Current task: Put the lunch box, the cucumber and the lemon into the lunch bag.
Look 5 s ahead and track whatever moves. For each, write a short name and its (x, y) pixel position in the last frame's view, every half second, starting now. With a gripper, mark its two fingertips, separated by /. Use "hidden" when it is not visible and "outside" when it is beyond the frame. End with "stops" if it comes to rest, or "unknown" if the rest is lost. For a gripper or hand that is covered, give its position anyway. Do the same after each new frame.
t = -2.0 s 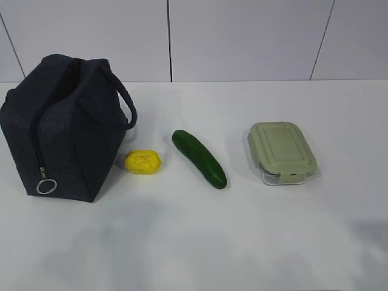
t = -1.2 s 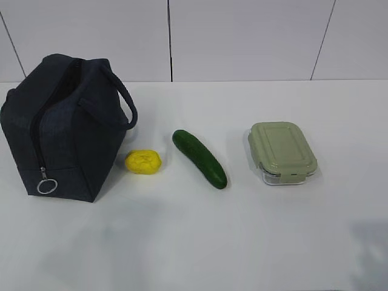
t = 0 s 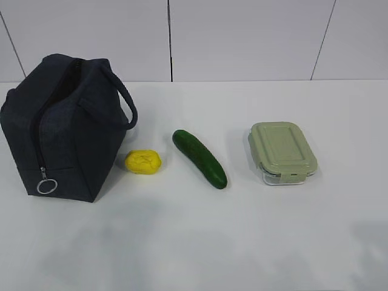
robot's right gripper: outside outside outside (295, 157)/(314, 168) (323, 118)/(333, 135) (345, 128)/(358, 141) (328, 136)/(341, 152) (306, 138)/(319, 150) (290, 146)/(303, 157) (288, 149)/(301, 160) (284, 148)/(295, 160)

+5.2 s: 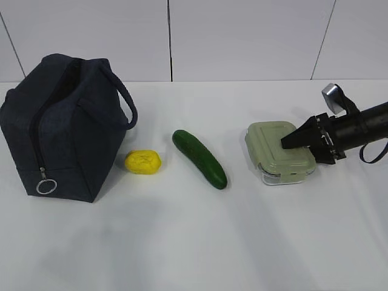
dark navy lunch bag: (65, 127) (65, 127) (65, 127) (65, 127) (65, 127) (61, 125) (54, 112) (69, 110) stops
lunch box with green lid: (281, 152) (278, 153) (276, 153) (276, 153) (276, 153) (276, 153) (276, 153) (276, 154) (276, 155) (275, 153) (271, 147)
robot's left gripper: outside outside outside outside (8, 97)/(33, 98) (7, 107)/(17, 108) (10, 78)/(11, 78) (49, 88)/(50, 89) stops
robot's right gripper: (286, 148)/(296, 160) (289, 149)/(296, 158) (289, 149)/(296, 158) (289, 150)/(296, 158) (289, 150)/(297, 159) (289, 150)/(297, 159) (289, 150)/(297, 159) (290, 150)/(297, 159) (290, 150)/(296, 158) (288, 147)/(295, 155) (285, 139)/(291, 149)

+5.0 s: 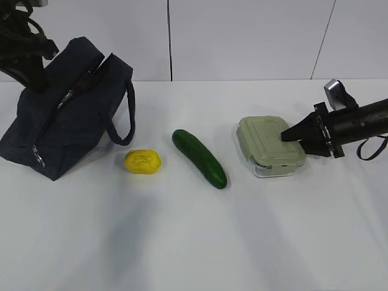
dark navy lunch bag: (69, 110) (69, 110) (69, 110) (69, 110) (69, 110) (69, 110) (69, 111) (71, 112) (76, 114) (83, 116) (87, 115)
lunch box with green lid: (271, 146) (269, 139) (257, 128) (246, 117) (222, 96) (179, 71) (144, 64) (137, 83) (138, 98) (140, 96) (141, 105)
yellow lemon: (143, 162) (143, 162) (143, 162) (143, 162) (143, 162) (143, 162) (143, 162) (150, 164) (158, 166) (160, 167) (164, 169)
robot's left gripper: (48, 88)/(49, 89) (48, 88)/(49, 89) (48, 88)/(49, 89) (48, 88)/(49, 88) (48, 88)/(49, 88) (48, 88)/(49, 88) (55, 88)/(56, 88) (67, 87)/(68, 87) (80, 87)/(81, 87) (98, 87)/(99, 87) (105, 85)/(105, 85)
robot's right gripper: (285, 139)/(291, 149) (283, 132)/(289, 142) (282, 122)/(289, 133) (260, 114)/(266, 125) (240, 90)/(246, 102) (194, 61)/(201, 73) (159, 56)/(166, 69) (155, 81)/(162, 93) (154, 88)/(161, 100) (154, 87)/(161, 98) (154, 94)/(162, 105)

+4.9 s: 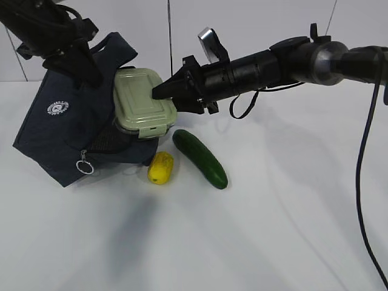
dark navy lunch bag: (85, 113) (94, 118) (98, 122) stops
lunch box with green lid: (144, 103) (129, 110) (120, 118) (116, 126) (109, 127) stops
green cucumber: (200, 158) (200, 158) (200, 158) (201, 158) (203, 158) (204, 157) (204, 158) (202, 157) (197, 156) (184, 124) (175, 105)
yellow lemon: (161, 168) (176, 174) (186, 178) stops
robot's right gripper: (155, 93)/(163, 103) (136, 109)/(145, 118) (130, 116)/(140, 124) (130, 123)/(141, 132) (137, 102)/(146, 113) (193, 88)/(207, 90) (188, 113)/(202, 109) (195, 153)/(208, 147) (196, 157)/(205, 155) (186, 118)/(196, 119) (172, 100)/(181, 104)

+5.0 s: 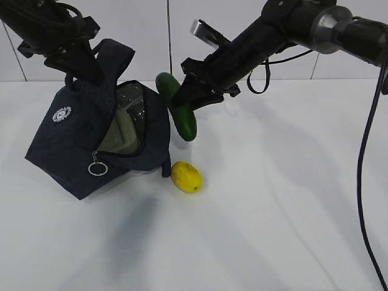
green cucumber: (177, 107) (151, 103) (133, 109) (123, 117) (119, 123) stops
yellow lemon: (186, 177) (186, 177) (186, 177) (186, 177) (186, 177) (186, 177) (186, 177) (186, 177) (192, 161) (203, 132) (187, 99)
robot's left gripper: (105, 82)/(106, 82) (107, 75)/(108, 75) (108, 74)/(109, 74) (107, 76)/(108, 76) (107, 76)/(108, 76) (107, 77)/(108, 76) (106, 78)/(107, 78) stops
robot's right gripper: (175, 103)/(184, 106) (153, 96)/(162, 101) (131, 109)/(139, 115) (124, 97)/(139, 110) (161, 71)/(179, 75) (179, 86)/(199, 88) (194, 170)/(213, 158) (186, 181)/(203, 166) (178, 181)/(192, 169) (190, 149)/(201, 144) (179, 93)/(189, 94)

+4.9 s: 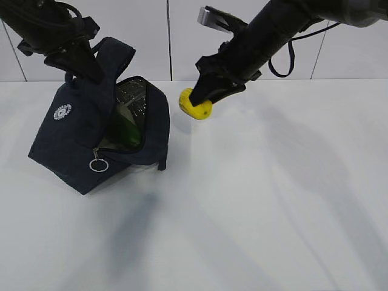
dark navy lunch bag: (98, 118) (99, 118) (100, 118) (100, 119) (100, 119) (123, 116) (182, 103) (209, 105) (215, 117) (216, 121) (216, 121)
lunch box with green lid: (107, 125) (108, 125) (109, 126) (110, 127) (110, 127) (127, 123) hidden hidden hidden hidden hidden
green cucumber: (119, 124) (119, 124) (117, 126) (116, 126) (115, 127) (131, 123) hidden hidden hidden hidden hidden
yellow lemon: (195, 104) (151, 89) (139, 120) (137, 121) (136, 121) (147, 112) hidden hidden (228, 110) stops
robot's left gripper: (105, 80)/(106, 80) (107, 81)/(107, 80) (108, 81)/(109, 81) (108, 82)/(109, 81) (108, 82)/(109, 82) (115, 81)/(115, 80) (179, 72)/(180, 72) (193, 87)/(198, 85) (184, 85)/(206, 76) outside outside
robot's right gripper: (190, 99)/(200, 100) (154, 83)/(163, 86) (138, 85)/(152, 91) (176, 90)/(190, 97) (166, 118)/(178, 126) (171, 121)/(171, 121) (222, 55)/(222, 56) (237, 60)/(237, 60) (229, 56)/(244, 60) outside outside

